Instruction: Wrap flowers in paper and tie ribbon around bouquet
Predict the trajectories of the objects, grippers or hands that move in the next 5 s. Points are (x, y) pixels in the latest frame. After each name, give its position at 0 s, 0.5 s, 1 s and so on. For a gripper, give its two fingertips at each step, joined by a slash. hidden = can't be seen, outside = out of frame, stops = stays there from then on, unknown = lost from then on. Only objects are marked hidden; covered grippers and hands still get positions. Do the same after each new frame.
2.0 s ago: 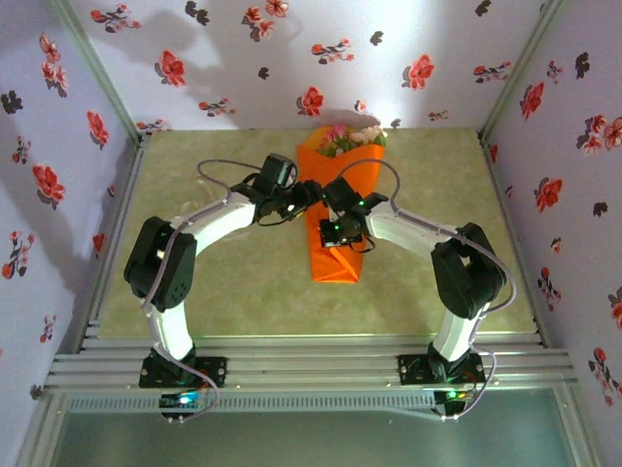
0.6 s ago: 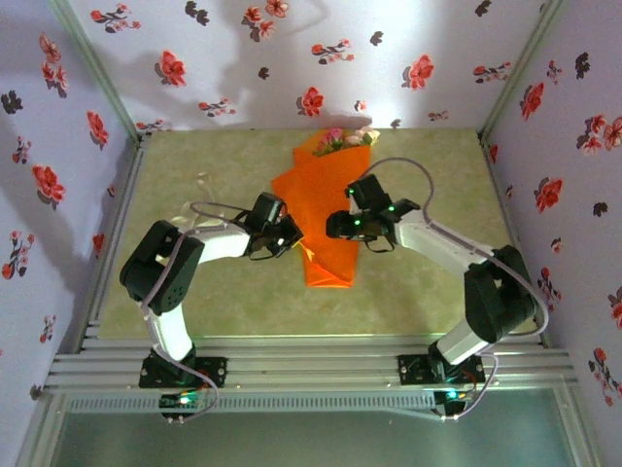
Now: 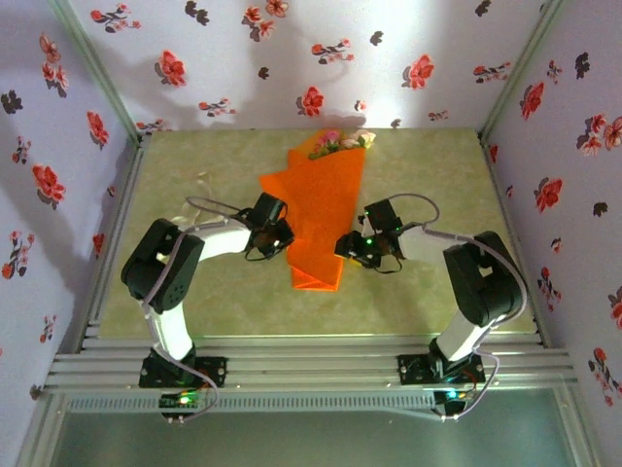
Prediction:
robot's right gripper: (337, 253)/(350, 259) (336, 255)/(337, 255) (334, 235)/(335, 235) (335, 210)/(339, 214) (334, 189)/(341, 196) (346, 198)/(347, 199) (350, 182)/(353, 186) (357, 168)/(358, 170) (351, 181)/(362, 195) (329, 258)/(332, 261) (325, 271)/(335, 279)

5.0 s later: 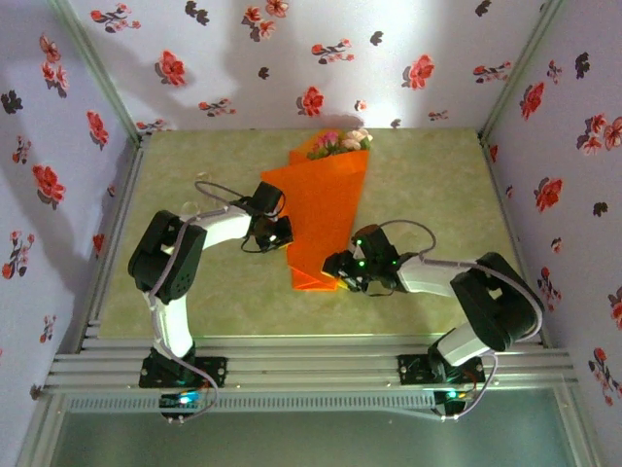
cream ribbon: (202, 216) (202, 216) (202, 216) (202, 216) (204, 215) (209, 214) (242, 211) (264, 216) (268, 218) (268, 220) (269, 223)
robot's left gripper: (289, 243)/(289, 242) (289, 242)/(289, 242) (279, 244)/(296, 235) (223, 237)/(238, 222) (233, 241)/(239, 231) (258, 212)/(258, 212) (339, 183)/(339, 183) (394, 205)/(401, 184) (288, 176)/(292, 159) (236, 213)/(240, 196) (240, 219)/(246, 200)
robot's right gripper: (324, 270)/(336, 279) (329, 275)/(336, 281) (329, 273)/(342, 281) (340, 262)/(354, 268) (339, 254)/(354, 258) (339, 249)/(351, 252) (358, 229)/(368, 234) (381, 252)/(391, 261) (321, 217)/(331, 230) (297, 213)/(300, 227) (302, 219)/(302, 219)

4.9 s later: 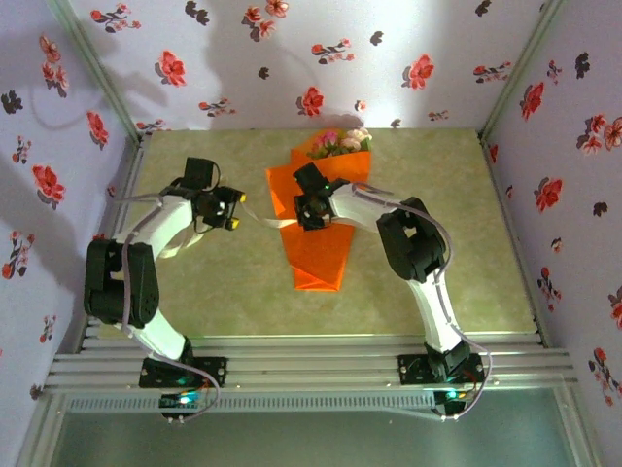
cream ribbon: (268, 220) (274, 237) (292, 259) (291, 266) (291, 283) (295, 288) (299, 288) (299, 288) (299, 288) (306, 287) (313, 286)
robot's left gripper: (237, 218)/(242, 201) (251, 229)/(259, 206) (257, 253)/(264, 226) (267, 260)/(268, 254) (265, 291)/(265, 291) (269, 294)/(269, 294) stops
robot's right gripper: (300, 219)/(301, 220) (340, 244)/(340, 244) (412, 288)/(412, 289) (427, 290)/(427, 290) (434, 290)/(434, 290) (430, 278)/(431, 278) (390, 257)/(406, 269) (337, 265)/(350, 275) (330, 267)/(340, 274) (332, 266)/(333, 267) (329, 254)/(330, 254)

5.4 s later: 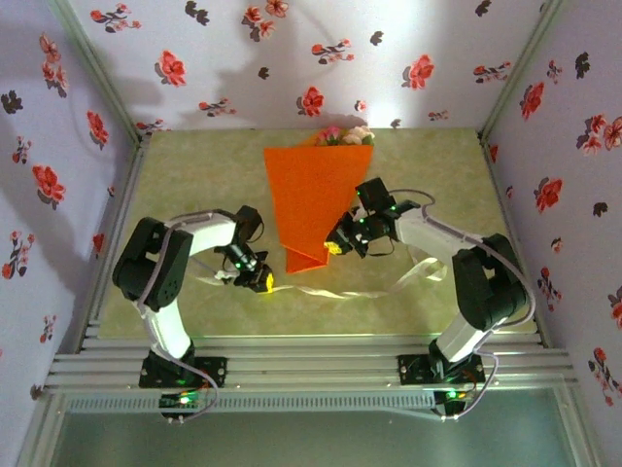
orange paper-wrapped bouquet: (316, 192) (318, 199) (321, 206) (323, 212) stops
cream ribbon: (319, 285) (313, 276) (308, 266) (303, 259) (303, 259) (310, 255) (315, 251) (321, 232) (326, 211) (326, 212) (326, 216)
robot's left gripper: (270, 289)/(270, 289) (278, 240)/(278, 239) (264, 243)/(265, 226) (241, 253)/(241, 230) (211, 273)/(211, 250) (197, 289)/(205, 262) (213, 271)/(215, 262) (223, 244)/(223, 244) (223, 171)/(223, 171) (226, 205)/(226, 200) (174, 220)/(175, 197)
robot's right gripper: (326, 246)/(327, 247) (322, 258)/(323, 259) (334, 262)/(350, 276) (379, 271)/(390, 293) (383, 273)/(383, 274) (392, 243)/(392, 243) (392, 235)/(392, 235) (400, 201)/(400, 202) (398, 193)/(398, 193) (407, 210)/(407, 210) (411, 208)/(417, 222)

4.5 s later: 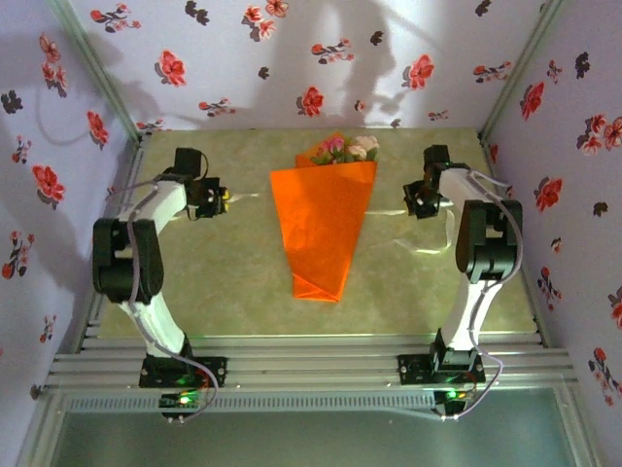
cream ribbon: (326, 212) (326, 216) (326, 216) (326, 214) (342, 211) (366, 209) (367, 210) (369, 211) (364, 208) (354, 202) (345, 197)
robot's left gripper: (226, 205)/(226, 199) (173, 220)/(174, 197) (158, 214)/(170, 196) (166, 217)/(166, 216) (225, 143)/(225, 143) (353, 147)/(353, 146) (358, 169)/(372, 153) (331, 164)/(342, 147) (296, 212)/(303, 195) (288, 216)/(290, 210) (286, 215)/(287, 215)
robot's right gripper: (408, 210)/(408, 211) (411, 208)/(417, 222) (407, 197)/(419, 213) (434, 213)/(445, 230) (435, 228)/(445, 244) (427, 231)/(438, 246) (422, 246)/(436, 263) (427, 250)/(438, 261) (416, 249)/(417, 249) (359, 210)/(359, 210) (322, 158)/(322, 158)

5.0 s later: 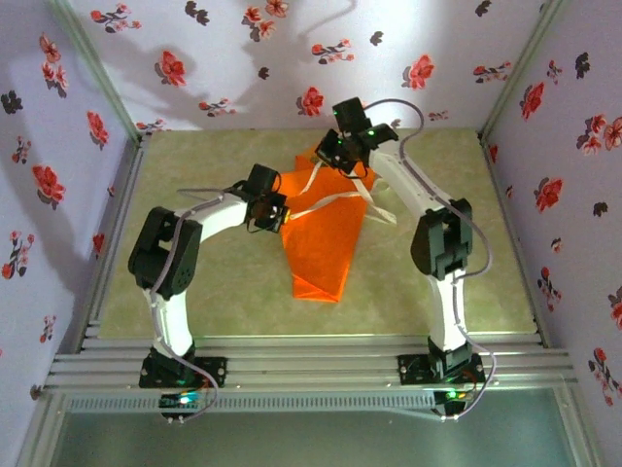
cream ribbon: (345, 197) (345, 197) (342, 198) (342, 200) (340, 203) (340, 203) (340, 203) (338, 205) (336, 207) stops
robot's left gripper: (286, 215)/(287, 215) (292, 203)/(292, 203) (294, 202)/(294, 202) (290, 210)/(298, 195) (286, 218)/(290, 215) (286, 233)/(303, 229) (290, 230)/(302, 230) (295, 232)/(296, 232) (280, 231)/(281, 231) (273, 236)/(273, 236) (274, 235)/(275, 234)
robot's right gripper: (322, 158)/(322, 159) (318, 170)/(319, 170) (310, 186)/(310, 186) (308, 197)/(309, 197) (307, 200)/(308, 201) (308, 204)/(309, 205) (308, 204)/(308, 205) (307, 202)/(312, 204) (370, 172)/(379, 184) (375, 188)/(383, 199) (375, 194)/(380, 202)

